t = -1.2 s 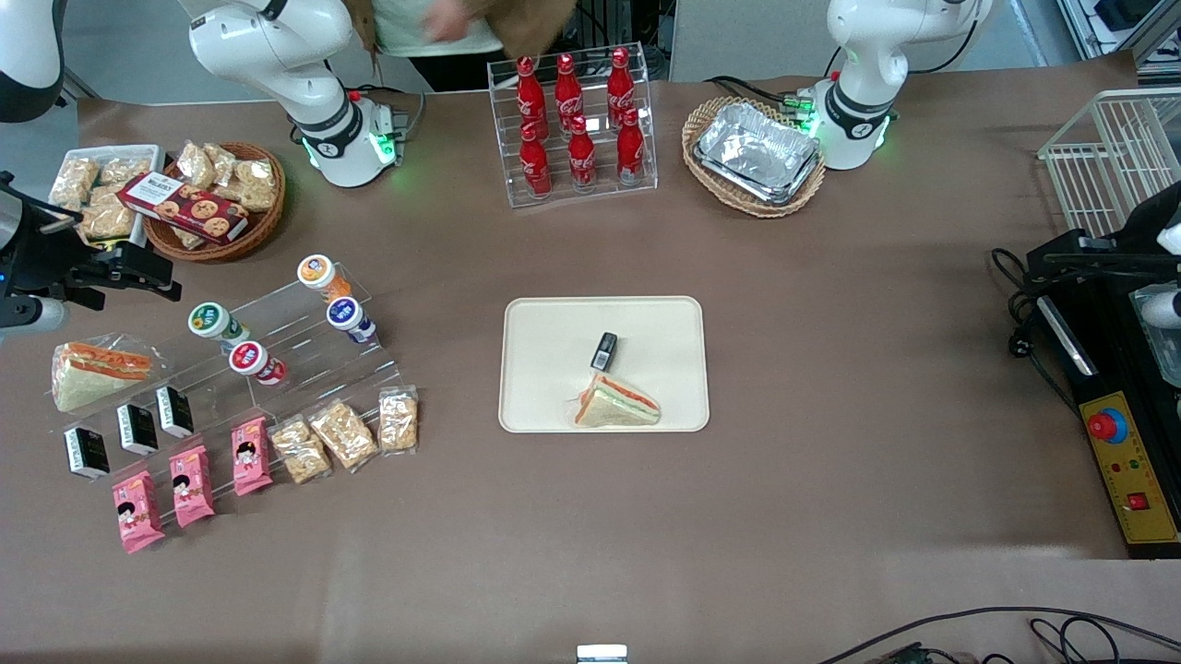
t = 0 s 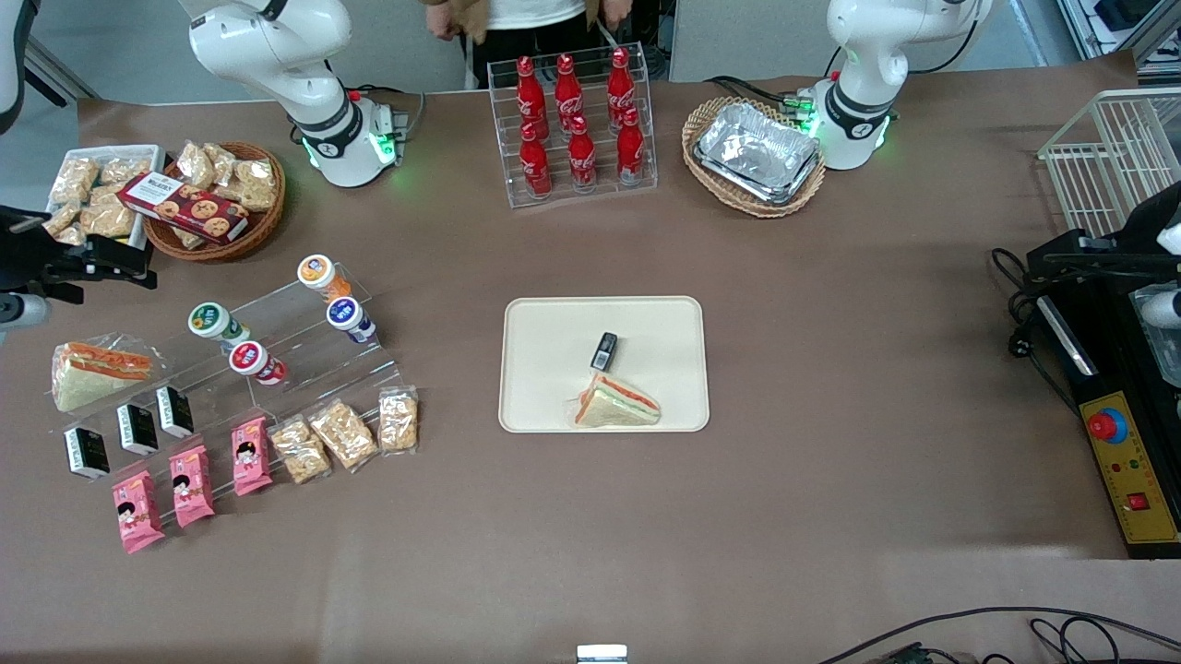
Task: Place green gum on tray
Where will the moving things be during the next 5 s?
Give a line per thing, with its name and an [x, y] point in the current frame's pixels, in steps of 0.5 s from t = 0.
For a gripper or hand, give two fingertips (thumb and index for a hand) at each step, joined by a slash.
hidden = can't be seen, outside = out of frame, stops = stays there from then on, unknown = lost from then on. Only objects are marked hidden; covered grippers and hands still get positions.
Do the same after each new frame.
green gum bottle: [216, 325] [216, 325] [216, 325] [216, 325] [216, 325] [216, 325] [224, 314] [237, 295] [250, 276] [332, 274] hidden
human hand on the right: [605, 20]/[613, 28] [657, 8]/[666, 12] [654, 15]/[661, 22] [647, 22]/[654, 31] [642, 18]/[650, 27] [631, 17]/[639, 26] [628, 20]/[636, 29] [629, 22]/[637, 31] [631, 23]/[638, 33] [651, 27]/[658, 37] [651, 24]/[657, 32]
gripper: [88, 297]/[154, 282] [110, 291]/[172, 277] [144, 305]/[202, 293] [164, 320]/[220, 308] [182, 325]/[235, 314] [203, 329]/[237, 321] [189, 324]/[222, 315] [139, 305]/[177, 295] [195, 273]/[235, 263] [314, 254]/[354, 248] [419, 279]/[457, 277]

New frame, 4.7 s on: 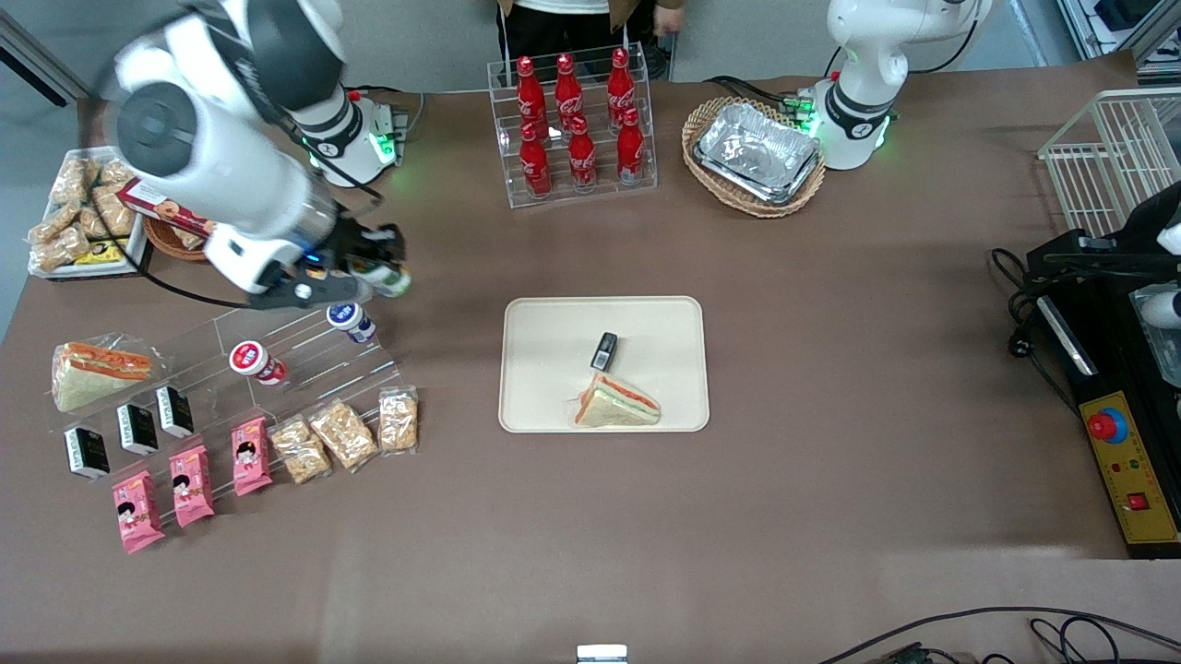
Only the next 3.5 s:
green gum bottle: [382, 278] hidden hidden hidden hidden [535, 323] stops
gripper: [360, 269]/[398, 264] [466, 293]/[501, 291] [508, 315]/[539, 315] [521, 324]/[551, 324] [525, 319]/[564, 319] [480, 323]/[530, 322] [333, 310]/[392, 302] [224, 296]/[292, 288]

